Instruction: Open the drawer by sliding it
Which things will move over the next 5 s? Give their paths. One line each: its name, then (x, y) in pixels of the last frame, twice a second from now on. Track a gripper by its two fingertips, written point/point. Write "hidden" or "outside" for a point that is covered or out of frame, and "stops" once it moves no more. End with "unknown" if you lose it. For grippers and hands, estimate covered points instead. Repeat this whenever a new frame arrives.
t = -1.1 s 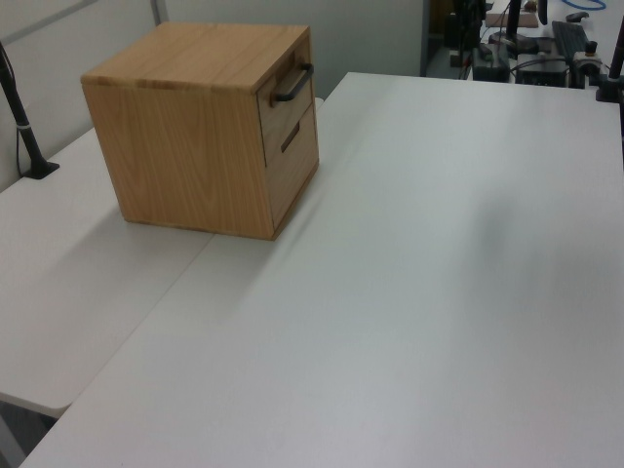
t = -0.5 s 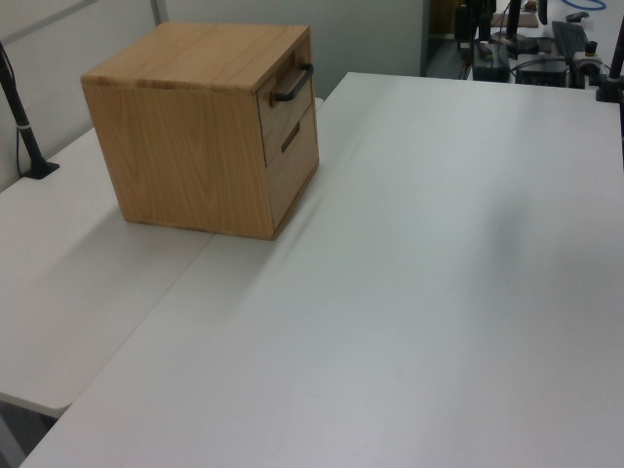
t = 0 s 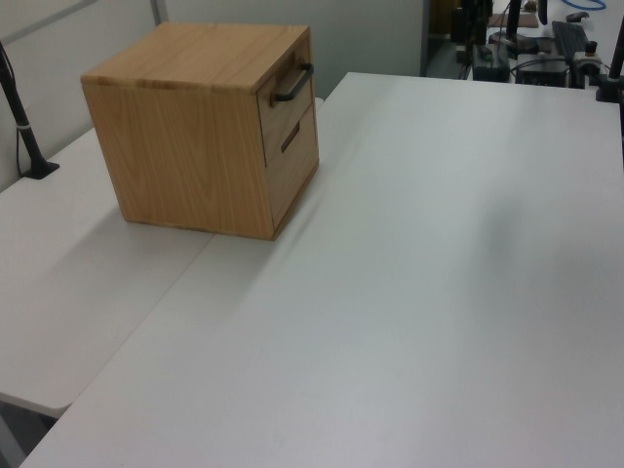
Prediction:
gripper: (480, 46)/(464, 63) (427, 59)/(392, 59) (375, 74)/(339, 53) (332, 95)/(299, 67) (308, 101)/(292, 86) (311, 72)/(303, 64) (321, 75)/(311, 63) (316, 98)/(305, 88) (319, 96)/(307, 85) (324, 64)/(311, 50) (322, 84)/(308, 70)

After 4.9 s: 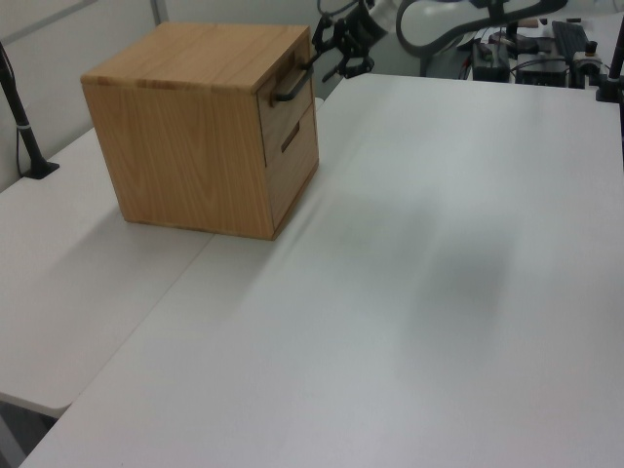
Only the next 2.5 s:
wooden drawer with black handle: (228, 96) (228, 96) (233, 96) (257, 99) (300, 103) (329, 107)
gripper: (323, 78)/(309, 64) (314, 90)/(301, 77) (301, 89)/(295, 84) (331, 91)/(325, 86) (386, 95)/(380, 91) (415, 99)/(407, 95)

